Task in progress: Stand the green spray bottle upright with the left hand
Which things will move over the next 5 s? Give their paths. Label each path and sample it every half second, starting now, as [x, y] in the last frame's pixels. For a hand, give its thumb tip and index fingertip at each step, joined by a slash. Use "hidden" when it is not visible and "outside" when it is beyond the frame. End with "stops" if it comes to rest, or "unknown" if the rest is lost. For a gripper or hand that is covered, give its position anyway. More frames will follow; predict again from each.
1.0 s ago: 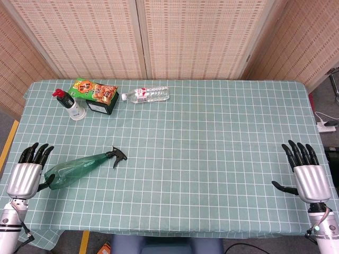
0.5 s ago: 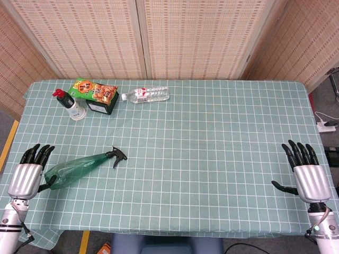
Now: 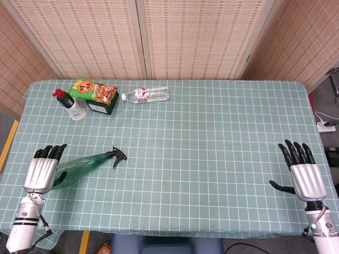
green spray bottle: [79, 168] [79, 168] [79, 168] [79, 168] [79, 168] [79, 168] [80, 168] [82, 167] [84, 155] [82, 133] [75, 128]
left robot hand: [66, 172]/[66, 144] [93, 179]/[91, 149] [124, 165]/[123, 137] [110, 163]/[105, 140] [103, 164]/[96, 139] [104, 165]/[96, 145] [108, 162]/[102, 145] [108, 156]/[104, 141] [108, 145]/[102, 126] [89, 123]/[82, 112] [66, 119]/[57, 119]
right robot hand: [270, 182]/[279, 144] [271, 183]/[281, 145] [272, 183]/[283, 145] [272, 183]/[281, 145] [274, 181]/[285, 143] [272, 181]/[284, 143] [273, 180]/[284, 142] [273, 180]/[284, 142] [274, 180]/[285, 142] [274, 180]/[286, 142] [276, 179]/[289, 142]

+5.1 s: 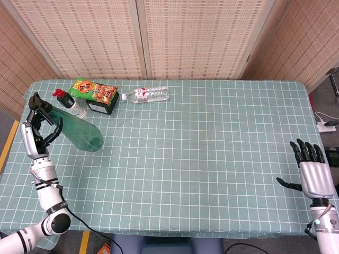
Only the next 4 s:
green spray bottle: [73, 127] [75, 135] [79, 140] [75, 141] [77, 141] stops
left robot hand: [61, 119]/[52, 122] [66, 127]/[58, 130] [74, 137]/[67, 135] [68, 138]/[61, 138] [68, 140]/[63, 135] [66, 141]/[51, 125] [56, 143]/[37, 124] [38, 150]/[26, 133] [39, 171]/[37, 151]
right robot hand: [276, 178]/[290, 142] [275, 179]/[289, 142] [276, 179]/[290, 143] [276, 179]/[289, 143] [276, 179]/[289, 143] [275, 180]/[288, 144] [272, 181]/[284, 144] [269, 183]/[279, 145] [270, 182]/[280, 145]

